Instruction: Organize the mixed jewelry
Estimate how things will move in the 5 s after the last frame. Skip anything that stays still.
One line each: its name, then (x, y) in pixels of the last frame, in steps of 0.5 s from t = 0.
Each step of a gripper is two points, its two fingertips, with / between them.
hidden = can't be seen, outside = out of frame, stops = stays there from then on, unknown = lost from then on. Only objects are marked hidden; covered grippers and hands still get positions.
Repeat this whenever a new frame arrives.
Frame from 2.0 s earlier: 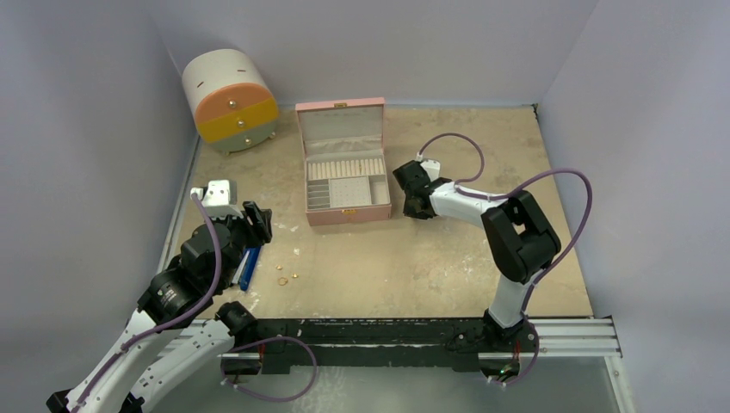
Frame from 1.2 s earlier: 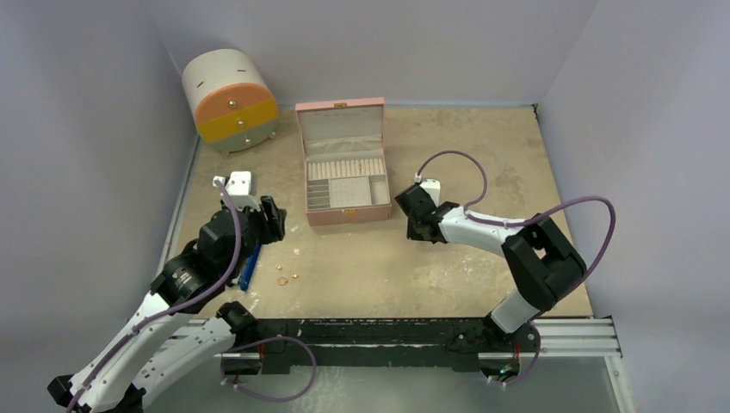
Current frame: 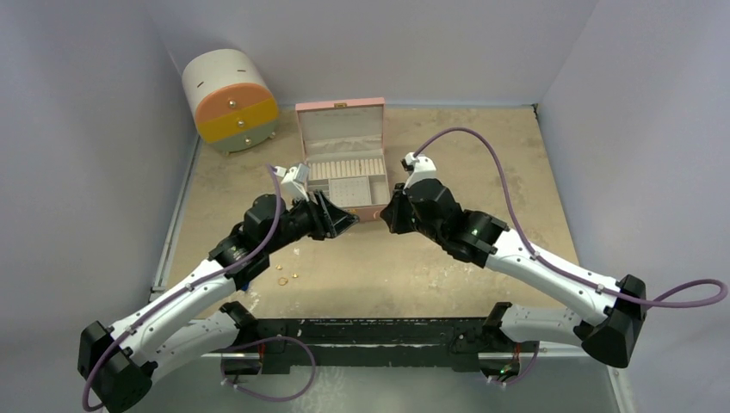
small gold ring: (378, 214) (370, 212) (363, 213) (361, 214) (361, 214) (365, 214) (366, 215) (365, 215) (366, 214) (366, 214) (367, 206)
robot's left gripper: (348, 217)/(357, 217) (357, 213)/(363, 212) (358, 213)/(362, 212) (360, 213)/(361, 213) (359, 212)/(360, 212) (359, 213)/(360, 213) (364, 210)/(364, 210) (364, 210)/(364, 211) (364, 210)/(364, 211) (364, 210)/(364, 211) (352, 201)/(359, 206)
robot's right gripper: (382, 212)/(382, 212) (373, 210)/(373, 210) (367, 211)/(367, 211) (365, 212)/(365, 212) (363, 215)/(369, 213) (378, 208)/(383, 206) (368, 215)/(371, 211) (367, 214)/(368, 211) (369, 212)/(370, 210) (370, 211)/(370, 211) (370, 204)/(370, 204)

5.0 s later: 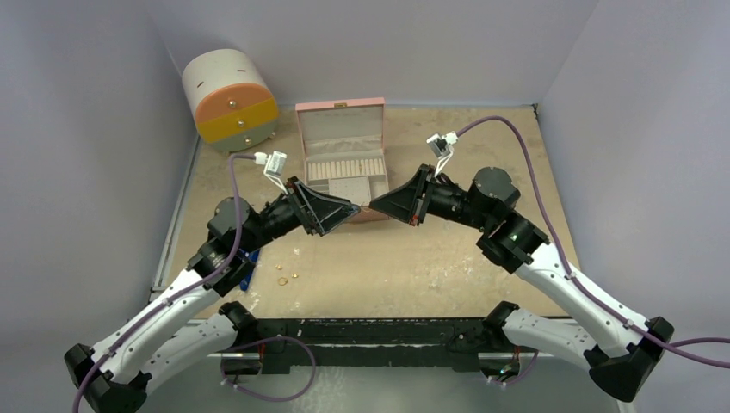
small gold ring: (367, 205) (365, 180) hidden hidden hidden hidden hidden hidden (357, 170) stops
robot's left gripper: (350, 201)/(358, 206) (294, 194)/(318, 198) (267, 202)/(295, 202) (268, 209)/(296, 210) (268, 209)/(297, 210) (268, 209)/(297, 210) (268, 209)/(297, 210) (267, 209)/(296, 209) (267, 209)/(297, 209) (268, 211)/(298, 209) (266, 238)/(289, 227)
robot's right gripper: (371, 202)/(371, 202) (369, 179)/(369, 179) (364, 169)/(364, 169) (356, 164)/(356, 164) (356, 166)/(356, 166) (353, 165)/(353, 165) (353, 167)/(353, 167) (351, 167)/(354, 167) (358, 150)/(363, 149) (379, 169)/(385, 168) (368, 210)/(373, 208)

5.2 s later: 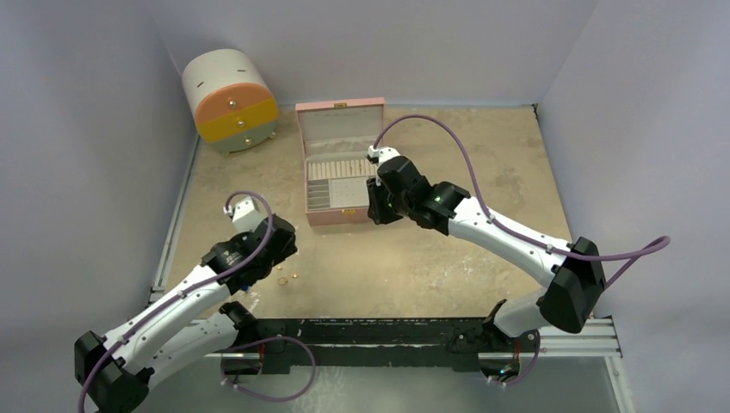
small gold earring: (279, 267) hidden hidden hidden hidden hidden hidden hidden (333, 245) stops
robot's left gripper: (267, 253)/(287, 241) (269, 264)/(281, 257) (272, 263)/(279, 259) (273, 263)/(277, 261) (273, 264)/(275, 263) (274, 264)/(275, 263) (286, 259)/(287, 259) (313, 240)/(314, 240) (331, 221)/(333, 221) (294, 203)/(309, 201) (247, 199)/(273, 195)
robot's right gripper: (369, 213)/(374, 211) (374, 219)/(379, 217) (374, 220)/(379, 218) (374, 221)/(378, 219) (373, 221)/(378, 219) (373, 220)/(378, 219) (371, 222)/(375, 220) (361, 239)/(366, 236) (358, 242)/(364, 237) (349, 241)/(356, 237) (335, 243)/(342, 237)

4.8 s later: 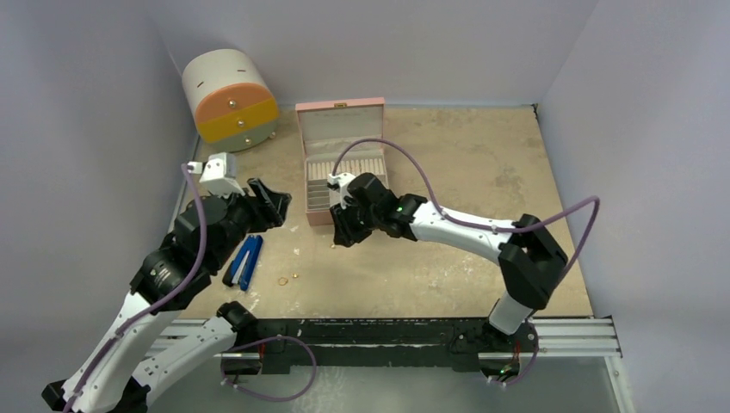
small gold earring: (333, 245) (333, 245) hidden hidden hidden hidden hidden hidden hidden (359, 212) (358, 211)
robot's left gripper: (267, 197)/(289, 194) (236, 203)/(263, 198) (239, 210)/(267, 206) (237, 211)/(265, 206) (237, 211)/(266, 206) (237, 211)/(266, 206) (238, 211)/(267, 206) (264, 212)/(291, 210) (308, 220)/(328, 221) (338, 227)/(353, 230) (345, 209)/(357, 224)
robot's right gripper: (336, 240)/(343, 236) (336, 244)/(342, 239) (331, 247)/(337, 241) (330, 247)/(334, 244) (331, 246)/(332, 245) (332, 244)/(332, 244) (335, 244)/(335, 244) (338, 238)/(338, 238) (358, 219)/(358, 219) (363, 208)/(363, 208) (360, 210)/(360, 210)

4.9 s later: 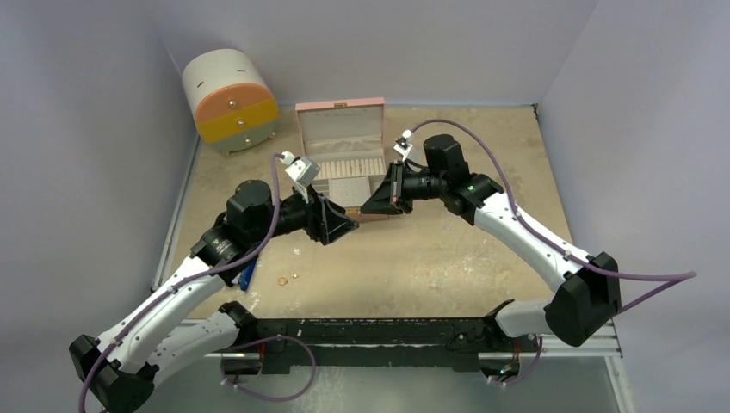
robot's left gripper: (345, 210)/(358, 223) (345, 202)/(354, 221) (352, 200)/(359, 214) (356, 201)/(361, 213) (358, 203)/(361, 209) (360, 204)/(361, 206) (358, 206)/(359, 208) (351, 200)/(352, 202) (352, 182)/(354, 183) (348, 179)/(350, 180) (340, 186)/(342, 187)
robot's right gripper: (362, 209)/(362, 209) (357, 207)/(357, 207) (357, 205)/(357, 205) (357, 204)/(357, 204) (358, 204)/(358, 204) (359, 203)/(359, 203) (362, 198)/(364, 202) (378, 199)/(383, 203) (399, 209)/(407, 211) (407, 210)/(415, 211) (408, 211)/(416, 212)

